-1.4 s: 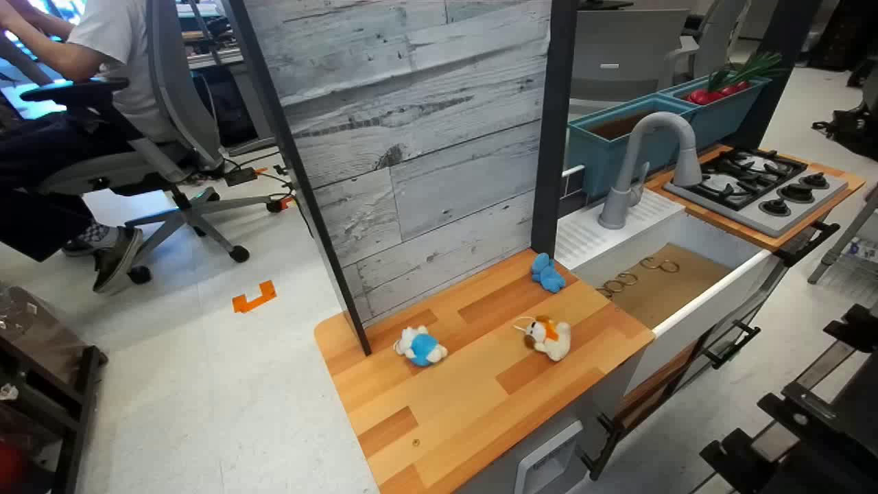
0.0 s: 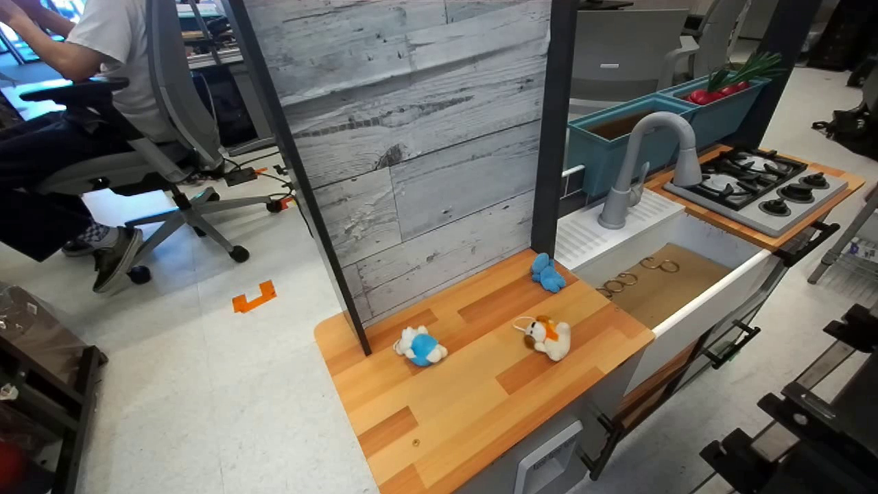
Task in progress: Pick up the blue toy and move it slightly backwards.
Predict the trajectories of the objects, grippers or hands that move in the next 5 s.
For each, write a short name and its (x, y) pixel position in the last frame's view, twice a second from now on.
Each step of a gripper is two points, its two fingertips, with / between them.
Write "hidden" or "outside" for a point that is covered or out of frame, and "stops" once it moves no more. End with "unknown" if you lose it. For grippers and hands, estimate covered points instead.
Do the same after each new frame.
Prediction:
blue plush toy: (547, 273) (547, 273) (547, 273) (547, 273) (547, 273) (546, 274) (543, 275) (540, 277) (532, 260) (530, 212) (579, 207)
black robot gripper: outside outside (639, 190)/(670, 163) (598, 225)/(625, 202) (557, 260)/(580, 241) (533, 280)/(554, 264) (530, 284)/(550, 268) (526, 287)/(545, 272) (523, 267)/(536, 257) (523, 218)/(535, 210) (577, 218)/(588, 206)

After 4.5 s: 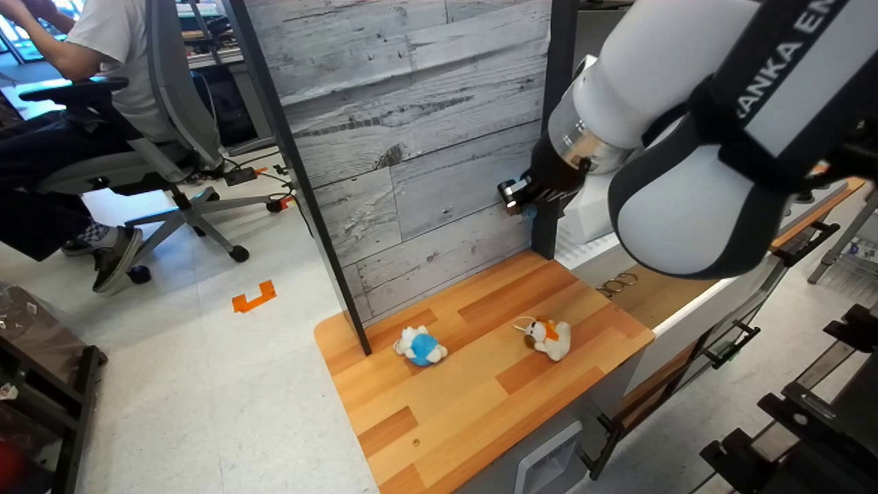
blue plush toy: (530, 209) (582, 207) (712, 207) (695, 203) (643, 263) (607, 292) (593, 302) (590, 306) stops
black robot gripper: (523, 214)/(535, 207) (580, 218)/(592, 206) (708, 222)/(718, 209) (694, 218)/(703, 205) (644, 275)/(652, 263) (607, 303)/(617, 292) (593, 313)/(606, 305) (593, 317)/(609, 315) (594, 321)/(613, 324) (633, 325)/(649, 325) (679, 329)/(691, 325)

